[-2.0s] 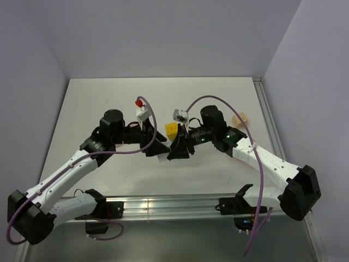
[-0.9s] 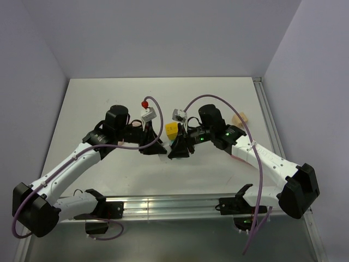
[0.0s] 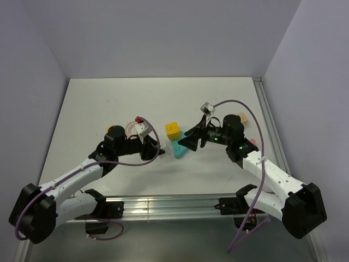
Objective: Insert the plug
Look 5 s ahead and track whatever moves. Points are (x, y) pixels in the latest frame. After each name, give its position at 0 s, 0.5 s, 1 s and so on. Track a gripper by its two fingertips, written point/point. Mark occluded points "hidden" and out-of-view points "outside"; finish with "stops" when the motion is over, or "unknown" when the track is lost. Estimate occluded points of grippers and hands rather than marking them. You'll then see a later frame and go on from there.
white cube plug adapter: (160, 148) (165, 147) (172, 144) (174, 144) (174, 144) (174, 144) (175, 144) (176, 143) (177, 143) (177, 143) (180, 143)
robot's left gripper: (162, 146)/(165, 151) (169, 143)/(171, 149) (176, 141)/(177, 147) (176, 141)/(177, 146) (176, 141)/(177, 147) (176, 141)/(177, 147) (177, 142)/(178, 147) (177, 142)/(179, 147) stops
robot's right gripper: (178, 141)/(184, 134) (183, 136)/(188, 133) (184, 136)/(186, 134) (181, 139)/(182, 139) (178, 142)/(179, 141) (178, 143)/(179, 142) (177, 142)/(177, 142) (179, 140)/(179, 140) (186, 125)/(188, 125) (184, 130)/(188, 131) (184, 131)/(187, 132)

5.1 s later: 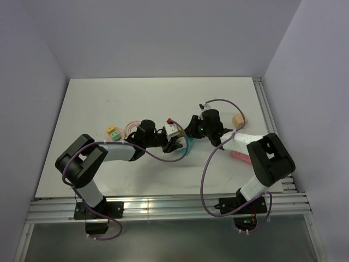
white cube plug adapter: (181, 142) (184, 143) (184, 143) (184, 145) (184, 147) (185, 150) (183, 152) stops
teal triangular power strip: (184, 142) (187, 141) (187, 140) (187, 143) (187, 146) (187, 148) stops
yellow cube plug adapter: (176, 132) hidden (175, 133) (175, 134) (174, 136) (174, 138) (171, 141) (171, 140) stops
robot's left gripper: (181, 140)/(183, 146) (184, 140)/(186, 145) (184, 140)/(187, 145) (184, 141)/(187, 146) (184, 146)/(187, 151) (185, 147)/(188, 151) (181, 150)/(185, 154) stops
robot's right gripper: (184, 131)/(187, 132) (184, 130)/(189, 131) (185, 118)/(193, 120) (186, 126)/(193, 128) (188, 130)/(195, 133) (189, 131)/(194, 133) (191, 136)/(196, 138) (193, 135)/(197, 137) (187, 140)/(187, 140) (184, 143)/(184, 143) (182, 149)/(182, 149)

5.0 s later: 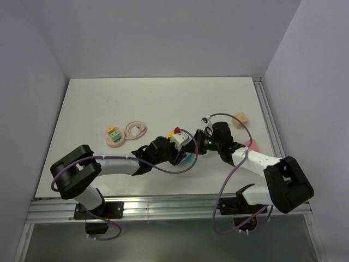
white cube plug adapter: (184, 153) (184, 153) (184, 153) (184, 152) (185, 152) (185, 151) (185, 151) (185, 151) (185, 151) (184, 148) (173, 144)
teal triangular power strip: (185, 150) (185, 150) (185, 150) (186, 149) (186, 148) (186, 148) (187, 148) (187, 148) (187, 148) (186, 146) (177, 141)
yellow cube plug adapter: (172, 138) (173, 138) (173, 137) (174, 136) (174, 136) (174, 135) (175, 135) (175, 135) (175, 135) (175, 136) (168, 132)
robot's left gripper: (182, 151)/(186, 155) (182, 150)/(186, 155) (182, 150)/(186, 154) (183, 149)/(187, 153) (183, 149)/(187, 153) (184, 148)/(188, 153) (184, 148)/(188, 153) (184, 148)/(188, 152) (183, 147)/(189, 153) (179, 138)/(192, 152) (160, 127)/(177, 137)
robot's right gripper: (182, 149)/(182, 149) (184, 138)/(184, 138) (187, 145)/(187, 145) (189, 138)/(189, 138) (185, 145)/(185, 145) (187, 143)/(187, 143) (186, 145)/(186, 145) (190, 143)/(190, 143) (197, 135)/(197, 135) (200, 142)/(200, 142) (194, 154)/(195, 155)

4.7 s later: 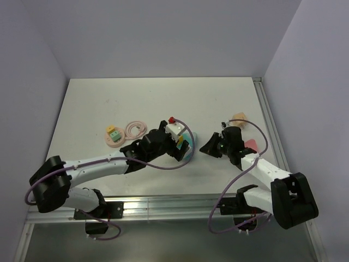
white cube plug adapter: (184, 148) (166, 140) (147, 132) (140, 128) stops
teal triangular power strip: (185, 145) (171, 138) (157, 130) (152, 127) stops
yellow cube plug adapter: (176, 138) (163, 128) (150, 118) (145, 114) stops
pink triangular power strip: (248, 153) (248, 153) (248, 153) (248, 153) (248, 153) (248, 153) (217, 153) (182, 154) (174, 154) stops
beige cube plug adapter: (240, 120) hidden hidden hidden hidden (240, 120) (240, 120) hidden (238, 120) (237, 122) (225, 126)
robot's left gripper: (175, 133)/(189, 147) (144, 129)/(162, 135) (135, 129)/(153, 130) (136, 132)/(154, 132) (137, 131)/(155, 131) (137, 137)/(155, 139) (139, 136)/(156, 138) (138, 136)/(155, 138) (139, 137)/(156, 139) (140, 138)/(157, 141) (145, 138)/(161, 143)
robot's right gripper: (200, 149)/(201, 150) (174, 142)/(175, 143) (162, 120)/(172, 122) (217, 108)/(233, 116) (239, 117)/(254, 128) (252, 140)/(262, 154) (221, 139)/(231, 152) (205, 126)/(217, 138) (231, 111)/(245, 121) (237, 114)/(246, 121) (223, 120)/(233, 127)

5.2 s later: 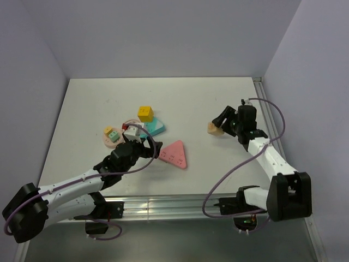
beige cube plug adapter: (215, 128) (204, 132) (192, 135) (182, 138) (180, 137) (178, 136) (168, 137) (157, 139) (155, 148) (156, 154) (158, 158)
robot's left gripper: (145, 138)/(161, 142) (154, 140)/(168, 138) (160, 137)/(168, 124) (168, 145)/(171, 127) (174, 144)/(175, 126) (176, 142)/(176, 130) (168, 141)/(170, 131) (146, 140)/(154, 134) (147, 148)/(158, 149) (148, 150)/(157, 155) (153, 154)/(161, 163)
robot's right gripper: (213, 121)/(223, 127) (196, 131)/(204, 133) (186, 138)/(193, 134) (181, 138)/(189, 132) (175, 136)/(184, 130) (174, 135)/(183, 129) (171, 138)/(182, 130) (176, 133)/(189, 128) (181, 144)/(191, 142) (185, 164)/(191, 163) (176, 167)/(180, 166)

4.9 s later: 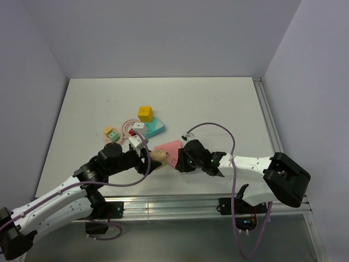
beige cube plug adapter: (158, 158) (159, 156) (164, 156) (163, 155) (163, 155) (164, 155) (163, 155) (164, 155) (165, 154) (164, 152) (163, 150)
robot's left gripper: (153, 153)/(161, 162) (154, 151)/(163, 160) (159, 150)/(166, 159) (159, 149)/(166, 159) (159, 149)/(166, 158) (160, 148)/(167, 157) (159, 149)/(166, 158) (161, 149)/(168, 158) (161, 150)/(169, 157) (161, 146)/(169, 154) (161, 145)/(168, 154)
robot's right gripper: (176, 167)/(180, 166) (185, 152)/(189, 152) (194, 148)/(198, 148) (193, 149)/(196, 149) (193, 148)/(196, 149) (192, 149)/(196, 149) (192, 150)/(196, 150) (192, 150)/(195, 150) (192, 149)/(195, 149) (185, 128)/(189, 129) (177, 136)/(185, 138)

